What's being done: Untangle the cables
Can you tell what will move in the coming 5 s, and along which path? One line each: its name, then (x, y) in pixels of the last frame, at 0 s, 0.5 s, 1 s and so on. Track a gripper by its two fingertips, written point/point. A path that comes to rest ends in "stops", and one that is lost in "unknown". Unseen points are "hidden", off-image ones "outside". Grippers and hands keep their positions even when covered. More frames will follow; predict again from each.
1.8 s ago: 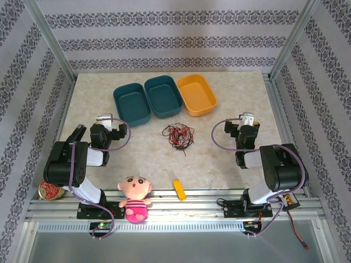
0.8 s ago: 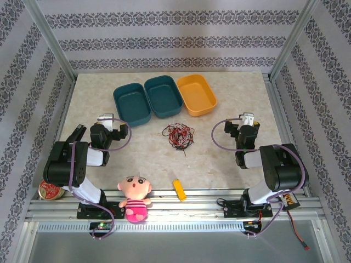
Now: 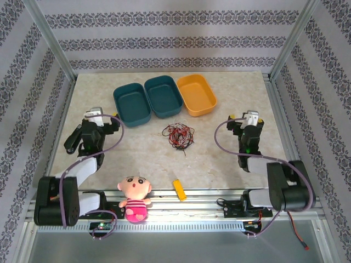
red cable: (181, 135) (181, 135) (181, 135) (181, 135) (181, 135) (181, 135) (181, 135) (181, 135) (181, 135) (184, 135) (190, 134)
robot's left gripper: (94, 116)/(114, 114) (93, 114)/(113, 110) (129, 120)/(147, 120) (141, 126)/(159, 126) (160, 131)/(170, 131) (164, 134)/(173, 134) (166, 134)/(173, 134) (167, 134)/(172, 134) (168, 134)/(172, 134) (170, 134)/(170, 134) (173, 136)/(173, 136)
robot's right gripper: (234, 115)/(254, 118) (238, 114)/(260, 118) (217, 118)/(238, 120) (203, 124)/(217, 126) (195, 128)/(203, 130) (192, 135)/(197, 135) (190, 134)/(195, 135) (187, 132)/(193, 133) (189, 135)/(192, 135) (198, 131)/(198, 131) (212, 127)/(212, 127)

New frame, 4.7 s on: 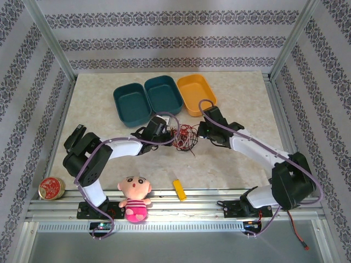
tangled cable bundle: (184, 138) (186, 140) (185, 141) (185, 141) (185, 141) (184, 141) (184, 141) (184, 141) (185, 141) (195, 142) (201, 143)
red cable: (186, 135) (192, 134) (189, 140) (189, 140) (189, 140) (187, 140) (187, 140) (187, 140) (189, 139) (198, 135) (203, 126)
red cable: (180, 136) (183, 136) (181, 138) (181, 138) (181, 138) (179, 138) (179, 138) (179, 138) (180, 138) (188, 141) (192, 143)
robot's left gripper: (172, 136)/(172, 136) (175, 134)/(175, 134) (168, 138)/(169, 138) (165, 138)/(173, 139) (160, 132)/(170, 132) (161, 144)/(168, 144) (161, 145)/(167, 145) (163, 145)/(169, 146) (166, 143)/(169, 143) stops
robot's right gripper: (203, 130)/(203, 130) (217, 127)/(217, 127) (229, 121)/(229, 121) (212, 130)/(214, 130) (205, 145)/(209, 146) (201, 147)/(206, 148) (200, 143)/(205, 144) (200, 144)/(203, 144) (202, 140)/(202, 140) (209, 125)/(209, 125) (213, 109)/(213, 109)

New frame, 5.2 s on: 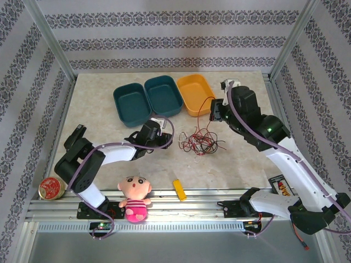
red cable: (204, 121) (202, 104) (201, 92) (199, 90) (196, 93) (196, 97) stops
robot's left gripper: (167, 137)/(171, 137) (161, 132)/(173, 133) (148, 129)/(165, 130) (138, 130)/(156, 130) (129, 131)/(149, 130) (128, 132)/(147, 132) (124, 134)/(143, 132) (123, 133)/(143, 129) (122, 132)/(141, 127) stops
robot's right gripper: (214, 102)/(214, 102) (217, 85)/(217, 85) (208, 73)/(208, 73) (212, 71)/(212, 71) (204, 72)/(204, 72) (200, 80)/(200, 80) (195, 89)/(195, 89) (188, 91)/(192, 92) (192, 85)/(199, 85) (195, 102)/(200, 102) (207, 112)/(211, 112)

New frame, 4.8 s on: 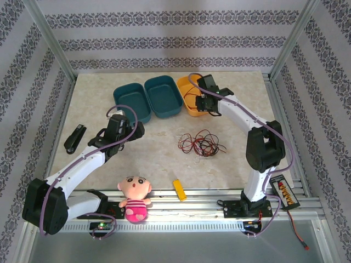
red cable: (191, 144) (191, 144) (191, 144) (191, 144) (191, 144) (191, 144) (191, 144) (190, 143) (186, 135) (187, 131) (187, 131)
robot's left gripper: (121, 132)/(139, 127) (121, 132)/(139, 127) (121, 132)/(140, 127) (122, 132)/(140, 127) (123, 130)/(141, 124) (124, 131)/(142, 126) (124, 132)/(142, 127) (125, 133)/(142, 128) (128, 133)/(144, 128) (146, 123)/(158, 122) (171, 126)/(181, 131)
robot's right gripper: (202, 105)/(206, 105) (207, 114)/(211, 115) (205, 110)/(208, 110) (203, 107)/(207, 107) (202, 115)/(206, 115) (190, 130)/(193, 130) (190, 136)/(191, 136) (188, 136)/(188, 136) (187, 122)/(187, 122) (189, 115)/(189, 115) (186, 112)/(186, 112)

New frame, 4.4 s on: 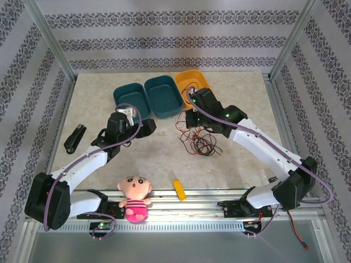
red cable: (188, 131) (187, 131) (187, 132) (186, 132) (185, 132) (185, 132) (186, 132) (190, 124) (192, 112) (196, 98) (195, 85)
robot's left gripper: (141, 126)/(154, 123) (168, 125)/(177, 130) (180, 125)/(181, 125) (176, 122)/(176, 122) (176, 122)/(176, 123) (176, 123)/(176, 123) (177, 123)/(177, 123) (174, 125)/(176, 126) (171, 128)/(177, 131) (166, 130)/(179, 134) (158, 128)/(172, 133)
robot's right gripper: (189, 116)/(189, 116) (187, 112)/(187, 112) (189, 120)/(191, 120) (195, 121)/(200, 122) (193, 122)/(197, 122) (190, 123)/(195, 123) (191, 124)/(191, 124) (202, 118)/(202, 118) (205, 108)/(205, 108) (210, 91)/(210, 91) (210, 76)/(210, 76)

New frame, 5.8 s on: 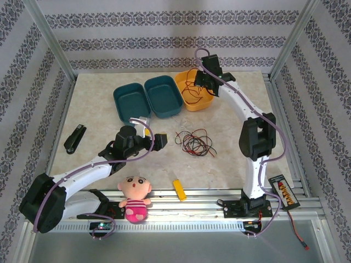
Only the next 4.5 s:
red cable: (192, 84) (191, 91) stops
robot's left gripper: (151, 130)/(166, 135) (151, 131)/(166, 135) (151, 132)/(167, 136) (152, 133)/(167, 137) (157, 134)/(172, 137) (165, 138)/(179, 140) (166, 139)/(180, 141) stops
robot's right gripper: (202, 79)/(202, 79) (203, 90)/(203, 90) (204, 90)/(209, 91) (206, 92)/(211, 93) (212, 117)/(217, 118) (210, 133)/(215, 133) (204, 130)/(209, 130) (203, 132)/(208, 132) (204, 133)/(206, 133) (206, 129)/(206, 129)

